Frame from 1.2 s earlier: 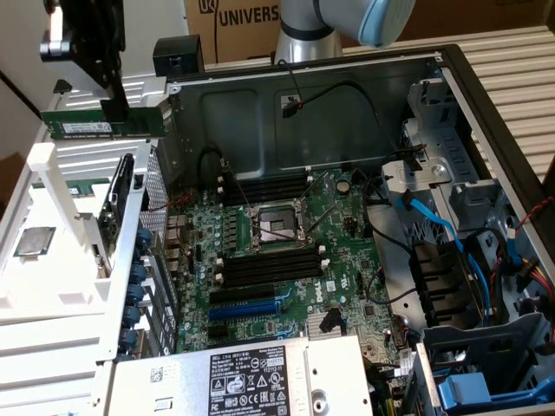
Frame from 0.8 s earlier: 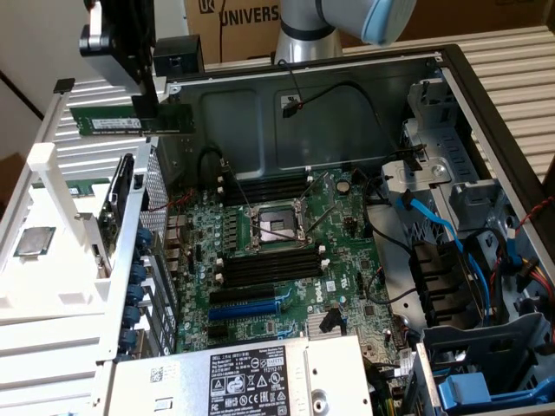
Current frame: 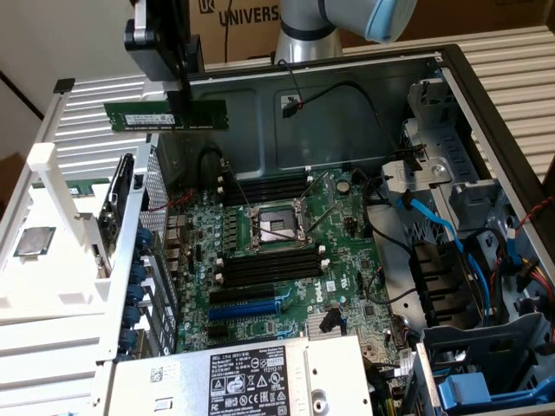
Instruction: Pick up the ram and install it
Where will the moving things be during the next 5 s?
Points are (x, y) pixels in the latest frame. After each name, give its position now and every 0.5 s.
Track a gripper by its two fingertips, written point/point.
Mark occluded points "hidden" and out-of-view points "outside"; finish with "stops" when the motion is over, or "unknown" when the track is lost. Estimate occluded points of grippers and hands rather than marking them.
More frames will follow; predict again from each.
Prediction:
green RAM stick: (166, 115) (184, 116) (202, 117) (220, 118) (238, 119) (248, 121) (250, 122) (251, 121) (252, 121) (254, 123) (255, 129)
black robot gripper: (180, 115)/(181, 112) (199, 116)/(199, 113) (217, 117)/(218, 114) (235, 118)/(236, 115) (254, 119)/(254, 116) (263, 121)/(263, 117) (266, 122)/(266, 118) (266, 121)/(266, 118) (268, 121)/(268, 117) (270, 123)/(270, 119) (271, 129)/(271, 125)

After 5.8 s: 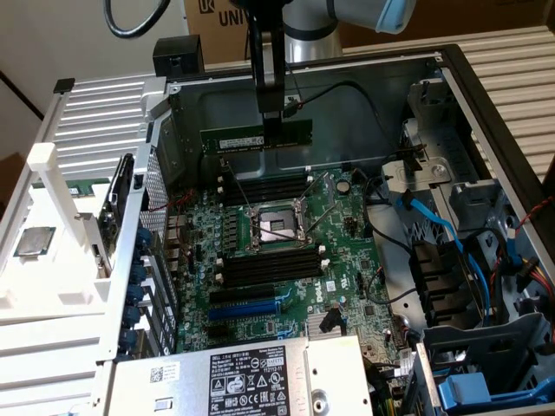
green RAM stick: (257, 137) (257, 137) (257, 139) (258, 143) (258, 152) (259, 162) (260, 171) (261, 183) (264, 195) (268, 207) (270, 219)
black robot gripper: (272, 136)/(272, 133) (272, 136)/(272, 133) (273, 138)/(273, 135) (273, 143)/(273, 140) (274, 152)/(274, 148) (274, 161)/(274, 158) (275, 171)/(275, 168) (277, 183)/(277, 179) (280, 194)/(280, 191) (284, 206)/(284, 202) (286, 218)/(286, 215)

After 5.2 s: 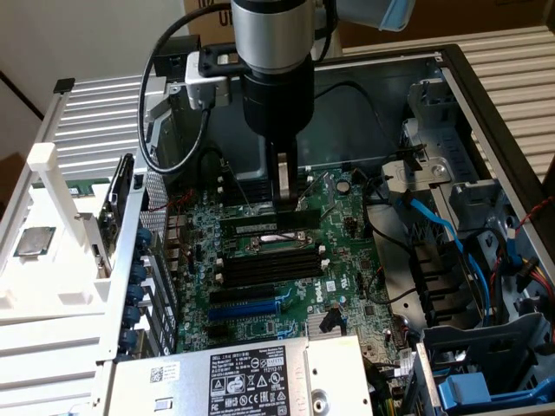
green RAM stick: (271, 224) (271, 230) (271, 237) (272, 242) (272, 244) (272, 247) (272, 249) (272, 251) (272, 253) stops
black robot gripper: (286, 224)/(286, 220) (286, 229)/(286, 226) (287, 237)/(287, 233) (287, 241)/(287, 237) (287, 244)/(287, 240) (288, 246)/(288, 242) (287, 248)/(287, 244) (287, 250)/(287, 246) (286, 252)/(286, 248) stops

